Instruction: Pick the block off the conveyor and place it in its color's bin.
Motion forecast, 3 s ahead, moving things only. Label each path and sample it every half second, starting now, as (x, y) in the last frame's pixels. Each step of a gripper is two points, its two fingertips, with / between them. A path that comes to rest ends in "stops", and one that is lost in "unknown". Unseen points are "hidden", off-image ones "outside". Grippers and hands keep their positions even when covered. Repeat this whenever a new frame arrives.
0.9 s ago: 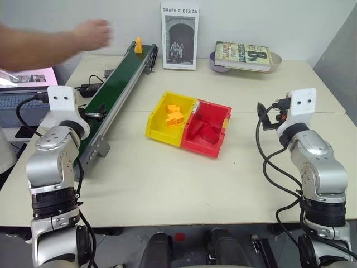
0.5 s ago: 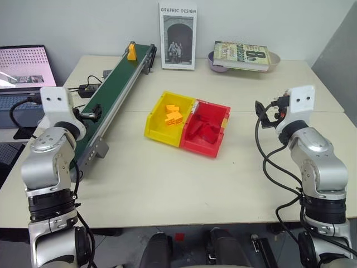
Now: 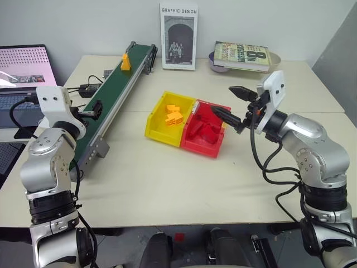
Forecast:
yellow-orange toy block: (126, 63) (117, 74) (108, 87) (95, 104) (86, 119) (107, 101) (158, 109)
left gripper: (99, 100)/(70, 99) (103, 103)/(74, 101) (107, 112)/(78, 109) (108, 113)/(78, 111) (98, 119)/(78, 117) (116, 102)/(100, 100) (171, 111)/(161, 104)
right gripper: (211, 107)/(229, 88) (200, 119)/(213, 95) (193, 126)/(204, 99) (193, 126)/(204, 99) (193, 125)/(205, 98) (203, 120)/(219, 96) (211, 135)/(230, 112)

